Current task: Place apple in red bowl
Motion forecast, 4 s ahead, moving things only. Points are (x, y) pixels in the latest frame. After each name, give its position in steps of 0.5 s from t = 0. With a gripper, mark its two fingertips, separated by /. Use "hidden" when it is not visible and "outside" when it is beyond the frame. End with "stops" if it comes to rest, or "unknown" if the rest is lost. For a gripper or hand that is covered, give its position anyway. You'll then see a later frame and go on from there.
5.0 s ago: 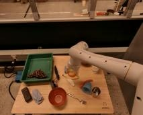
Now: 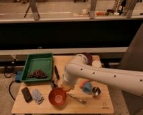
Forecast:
red-yellow apple: (66, 88) (66, 88) (65, 88) (62, 90) (59, 94) (57, 96) (56, 97) (55, 98) (54, 98)
robot's right gripper: (65, 88)/(64, 88) (65, 88)/(64, 88) (65, 88)/(64, 88) (61, 90)/(60, 90) (57, 94)/(56, 94) (55, 97)/(54, 97) (55, 97)/(54, 98) (59, 97)/(49, 98) (62, 96)/(46, 98)

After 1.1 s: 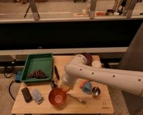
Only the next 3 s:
red-yellow apple: (65, 88) (61, 91) (58, 94) (57, 97) (56, 97) (55, 98) (54, 98)
robot's right gripper: (64, 88)/(63, 88) (60, 90)/(59, 90) (57, 95)/(55, 95) (55, 97)/(54, 97) (55, 98)/(53, 98) (60, 97)/(48, 98) (62, 96)/(46, 98)

